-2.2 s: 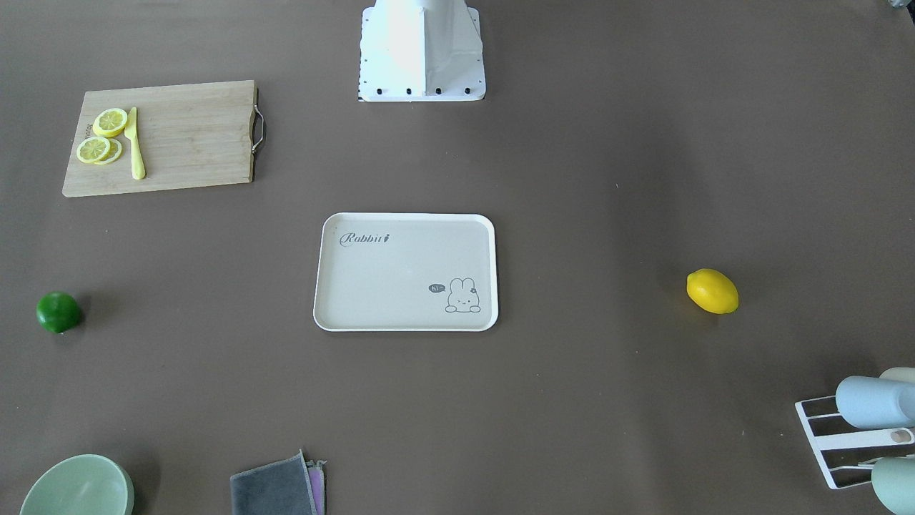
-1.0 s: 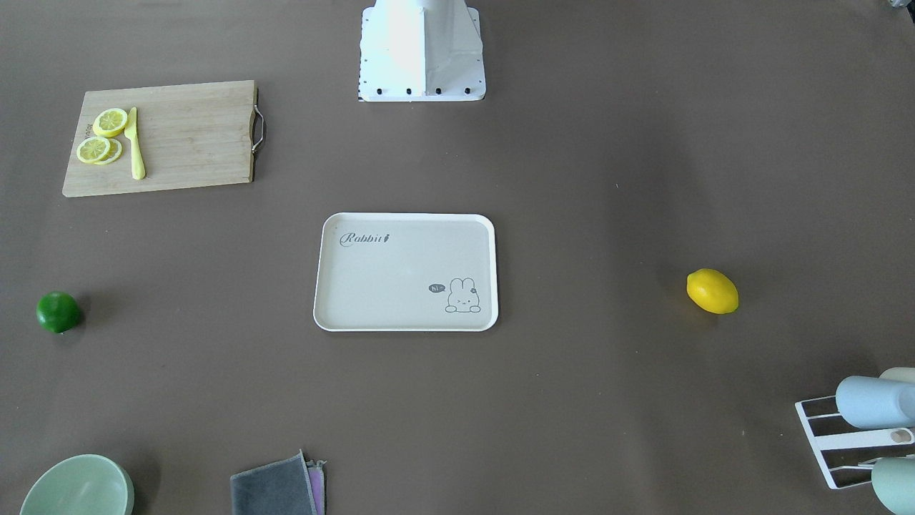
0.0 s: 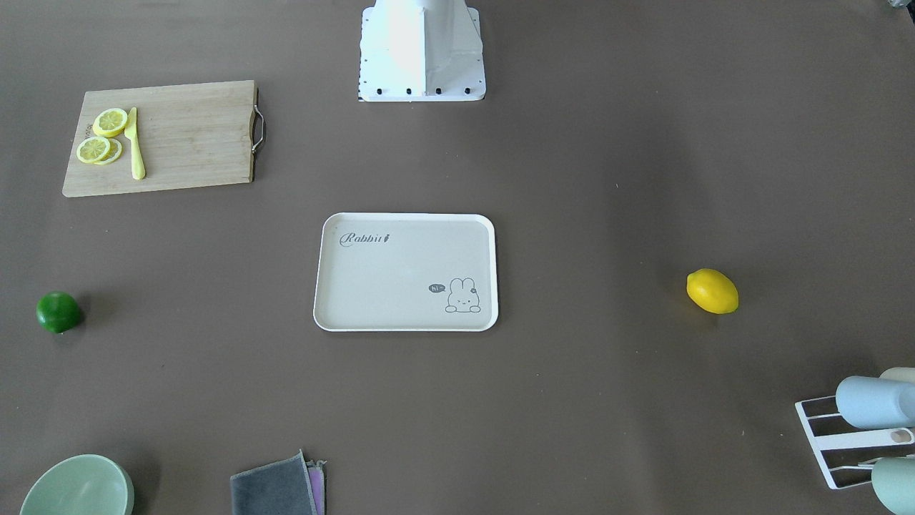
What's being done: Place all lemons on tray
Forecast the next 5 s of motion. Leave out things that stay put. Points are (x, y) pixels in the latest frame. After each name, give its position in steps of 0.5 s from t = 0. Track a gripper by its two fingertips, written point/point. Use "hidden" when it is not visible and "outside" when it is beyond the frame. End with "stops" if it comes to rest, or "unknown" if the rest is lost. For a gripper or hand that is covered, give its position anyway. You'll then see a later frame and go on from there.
robot's left gripper: outside outside outside outside outside outside outside outside (911, 282)/(859, 280) (889, 283)/(837, 281) (861, 285)/(809, 281)
robot's right gripper: outside outside outside outside outside outside outside (42, 289)/outside (66, 297)/(7, 314) (88, 296)/(32, 313) (97, 304)/(62, 315)

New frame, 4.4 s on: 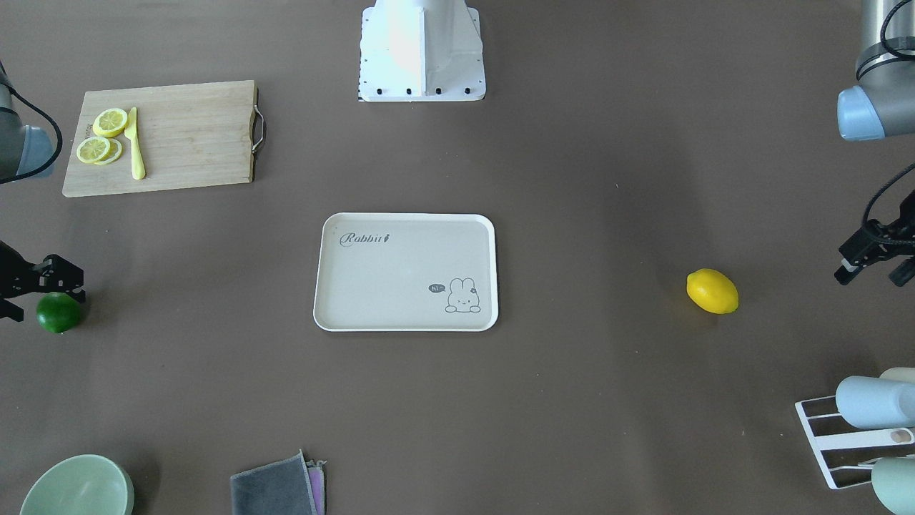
green lime: (59, 312) (61, 314) (64, 316) (66, 315) (76, 315) (87, 316) (93, 316) (94, 315) (96, 315) (142, 296) (215, 270)
yellow lemon: (712, 290) (712, 290) (712, 290) (712, 290) (712, 290) (712, 290) (712, 291) (712, 292) (712, 293) (708, 293) (686, 291)
robot's left gripper: (893, 283)/(841, 281) (868, 284)/(817, 280) (855, 288)/(804, 283) (825, 295)/(773, 289) (793, 292)/(748, 296) (765, 289)/(725, 302) (752, 274)/(714, 288) (735, 273)/(698, 286) (727, 278)/(690, 292) (721, 284)/(687, 297) (708, 284)/(680, 294)
robot's right gripper: (82, 297)/(24, 314) (97, 301)/(55, 314) (90, 309)/(55, 320) (91, 307)/(54, 318) (107, 308)/(71, 317) (115, 309)/(78, 319) (116, 311)/(79, 320) (114, 311)/(77, 320) (113, 312)/(76, 322) (163, 295)/(126, 303) (242, 263)/(209, 270)

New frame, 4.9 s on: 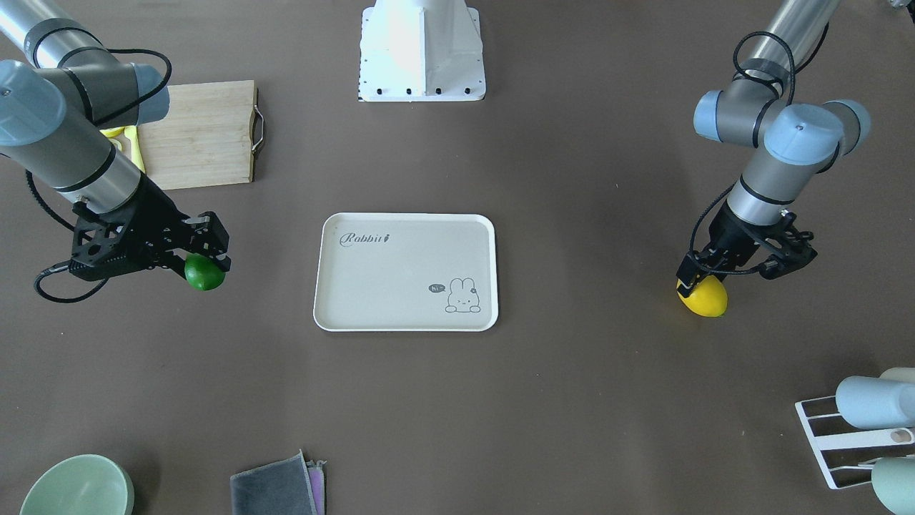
green lime: (204, 270) (257, 269) (310, 267) (351, 268) (361, 273) stops
yellow lemon: (702, 293) (623, 284) (544, 275) (480, 264) (457, 250) (453, 250) stops
robot's left gripper: (712, 284)/(684, 294) (678, 294)/(648, 304) (542, 278)/(509, 287) (488, 255)/(454, 261) (468, 241)/(434, 246) (462, 243)/(429, 248) (486, 243)/(438, 250) (574, 254)/(520, 255) (757, 277)/(694, 275) (896, 268)/(827, 264) outside
robot's right gripper: (225, 269)/(191, 277) (304, 249)/(272, 255) (346, 255)/(314, 258) (371, 271)/(339, 273) (384, 268)/(335, 271) (354, 276)/(298, 279) (263, 281)/(203, 284) (98, 264)/(36, 272) outside outside outside

